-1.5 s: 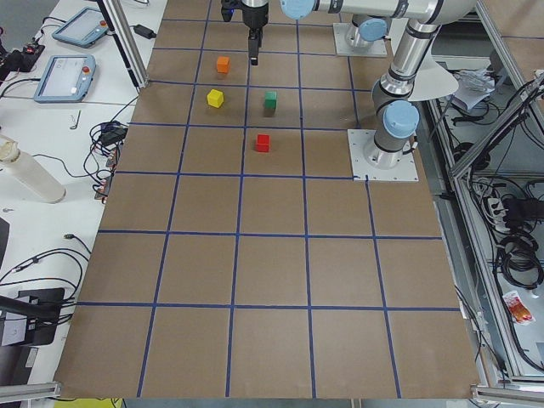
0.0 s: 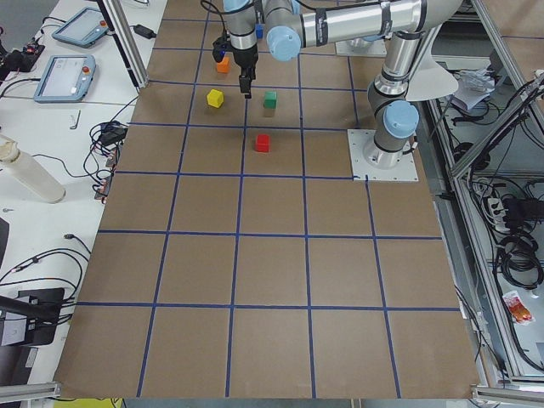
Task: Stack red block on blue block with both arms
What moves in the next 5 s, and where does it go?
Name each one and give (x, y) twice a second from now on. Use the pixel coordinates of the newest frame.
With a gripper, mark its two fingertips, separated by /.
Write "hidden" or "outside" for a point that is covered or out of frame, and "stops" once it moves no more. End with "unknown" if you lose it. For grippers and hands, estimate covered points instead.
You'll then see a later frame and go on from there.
red block: (263, 143) (263, 143) (263, 143) (263, 143) (260, 141) (257, 130) (254, 109) (251, 88) (248, 82) stops
robot's left gripper: (250, 97)/(254, 79) (248, 134)/(253, 116) (258, 152)/(260, 134) (261, 147)/(264, 130) (257, 147)/(260, 137) (249, 128)/(251, 119) (245, 91)/(247, 83) (247, 86)/(249, 78) (242, 87)/(244, 78) (233, 83)/(237, 68) (244, 82)/(251, 67)
robot's right gripper: outside outside outside outside outside outside outside outside outside outside (254, 12)/(254, 1)

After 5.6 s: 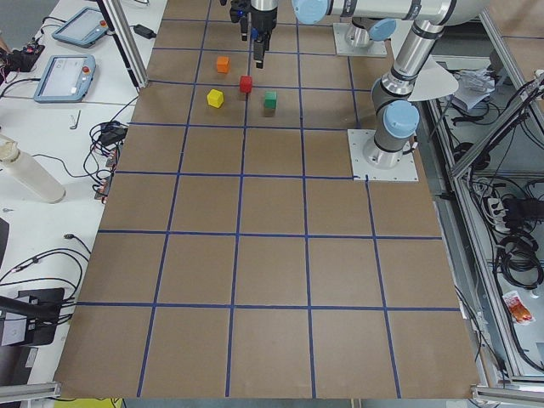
red block: (246, 84) (246, 84) (246, 84) (247, 85) (248, 85) (247, 74) (243, 46) (241, 32) hidden hidden hidden
robot's right gripper: (246, 43)/(246, 32) (244, 64)/(247, 53) (242, 79)/(245, 68) (241, 87)/(245, 76) (246, 90)/(249, 80) (250, 88)/(252, 81) (244, 59)/(247, 52) (244, 28)/(247, 21) (253, 16)/(253, 10) (256, 18)/(254, 12) (257, 21)/(255, 16)

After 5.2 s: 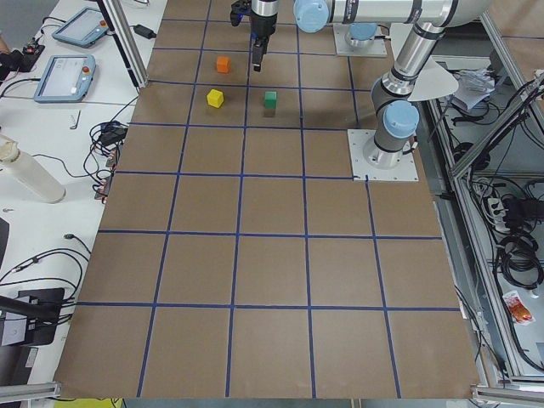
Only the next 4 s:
robot's right gripper: (257, 23)/(255, 17) (257, 25)/(255, 19) (258, 26)/(256, 20) (259, 26)/(255, 17) (257, 14)/(255, 5) outside outside (269, 0)/outside outside

